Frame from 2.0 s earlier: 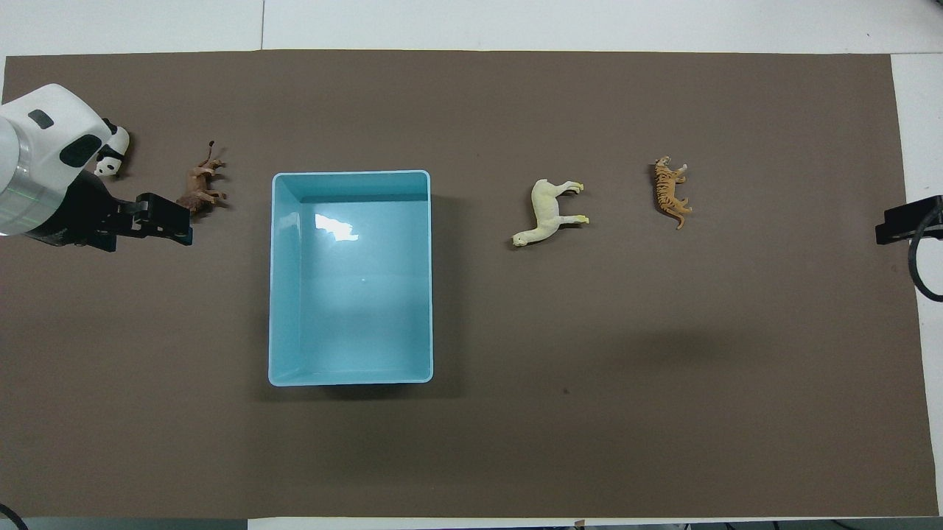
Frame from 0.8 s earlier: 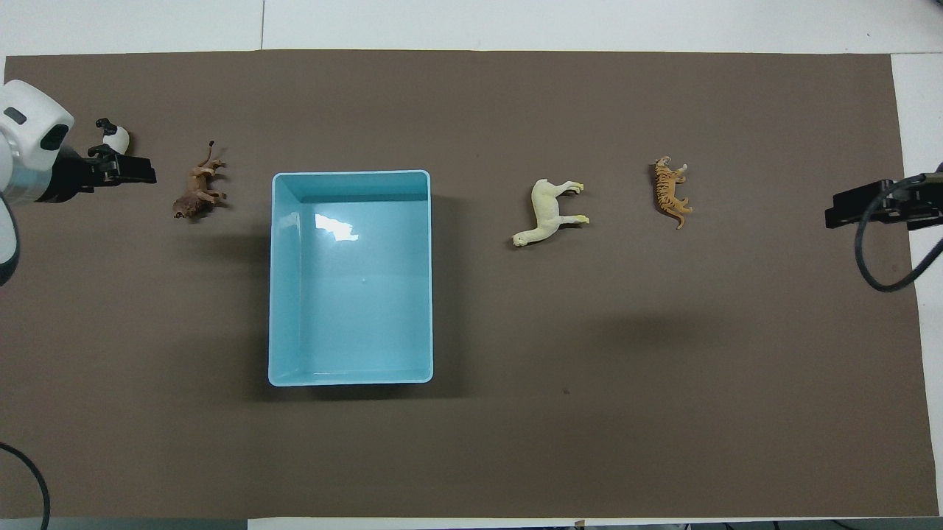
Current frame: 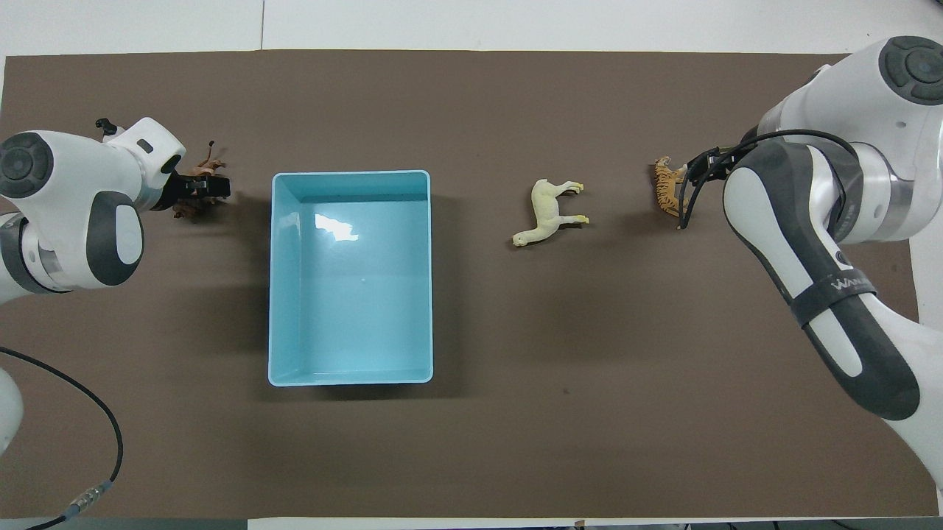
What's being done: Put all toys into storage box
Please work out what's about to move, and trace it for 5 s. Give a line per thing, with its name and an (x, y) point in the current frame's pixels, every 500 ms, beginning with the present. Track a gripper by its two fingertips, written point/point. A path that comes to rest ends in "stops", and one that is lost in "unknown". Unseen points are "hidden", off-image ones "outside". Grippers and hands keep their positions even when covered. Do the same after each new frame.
brown toy lion: (200, 187) (200, 186) (194, 171) (265, 205) (401, 292) (401, 292) (401, 292) (401, 292) hidden hidden (401, 292)
orange toy tiger: (670, 191) (670, 191) (670, 191) (670, 191) (670, 191) hidden hidden (424, 183) hidden (337, 230) (337, 230)
robot's left gripper: (223, 190)/(173, 192) (217, 187)/(190, 192) (194, 162)/(176, 167) (338, 206)/(313, 216) (249, 180)/(185, 194) (76, 133)/(9, 140) (113, 150)/(58, 157) (134, 169)/(81, 174) (129, 176)/(102, 179) (103, 169)/(102, 169) (94, 158)/(89, 159)
robot's right gripper: (747, 177)/(696, 180) (710, 174)/(658, 180) (703, 178)/(652, 185) (695, 180)/(645, 188) (676, 186)/(651, 187) (661, 175)/(642, 176) (564, 140)/(541, 138) (377, 178)/(355, 175) (376, 214)/(321, 200) (509, 160)/(450, 147) (571, 172)/(516, 169)

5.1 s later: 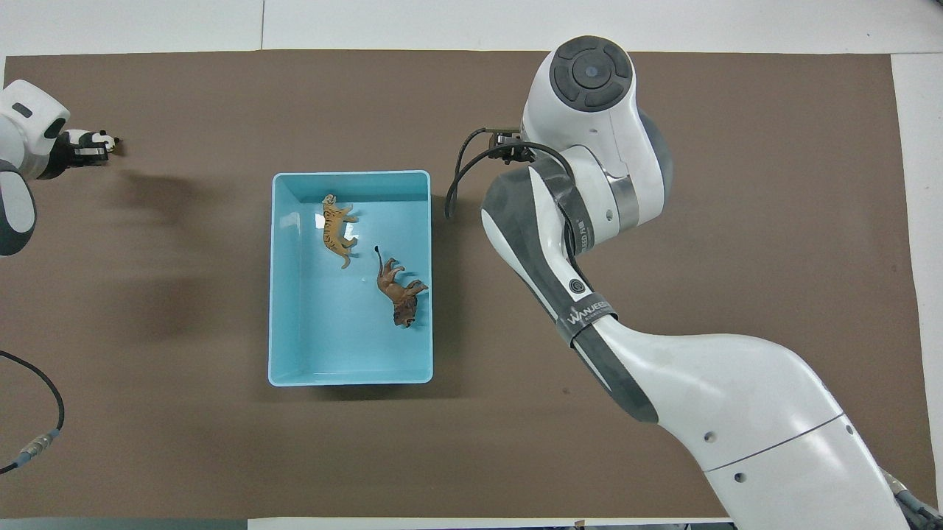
black and white toy panda: (93, 143) (92, 143) (92, 144) (92, 145) (87, 147) (91, 136) (219, 175) (362, 262) (357, 268) stops
cream toy llama: hidden (550, 211) (550, 211) (551, 213) hidden (601, 165) (613, 166) (607, 165) (531, 162) (365, 180) (333, 208)
robot's left gripper: (96, 155)/(84, 156) (91, 114)/(48, 141) (87, 114)/(60, 156) (101, 129)/(73, 167) (94, 138)/(79, 158) (128, 122)/(108, 143) (274, 185)/(250, 206) (353, 217)/(313, 256) (146, 234)/(70, 260) (131, 262)/(53, 263) (143, 269)/(67, 269)
robot's right gripper: (573, 178)/(519, 175) (580, 196)/(529, 196) (575, 200)/(525, 200) (559, 202)/(536, 202) (575, 176)/(550, 176) (622, 158)/(595, 156) (623, 158)/(595, 156) (622, 158)/(595, 156) (543, 135)/(515, 130) (347, 184)/(318, 177) (333, 214)/(292, 206)

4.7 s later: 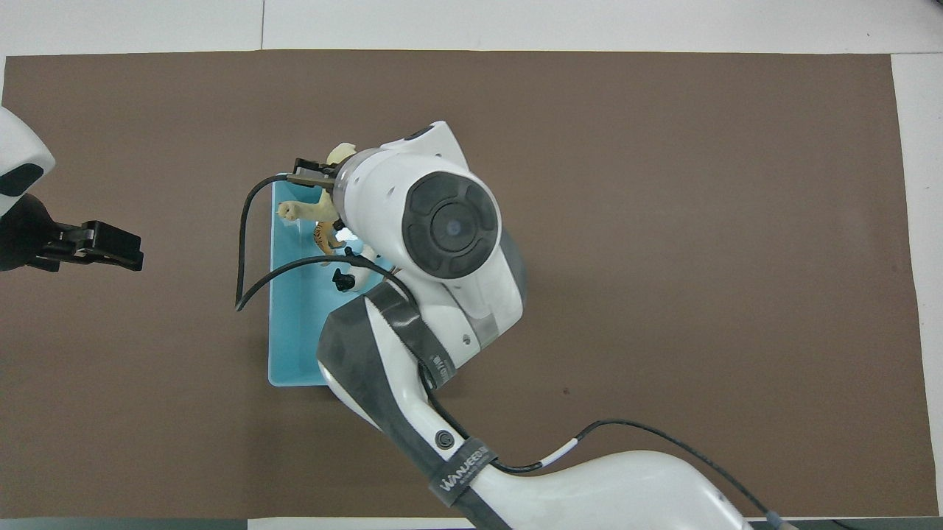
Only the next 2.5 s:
cream toy llama: (327, 194) (338, 221) stops
robot's left gripper: (133, 270)/(55, 271) (149, 269)/(74, 269) (153, 263)/(80, 264) (159, 263)/(87, 264) (152, 263)/(79, 265) (154, 249)/(81, 250)
robot's right gripper: (327, 210)/(299, 205) (353, 210)/(293, 196) (515, 130)/(442, 110) (765, 68)/(693, 62) (885, 130)/(811, 125) outside/(919, 215)

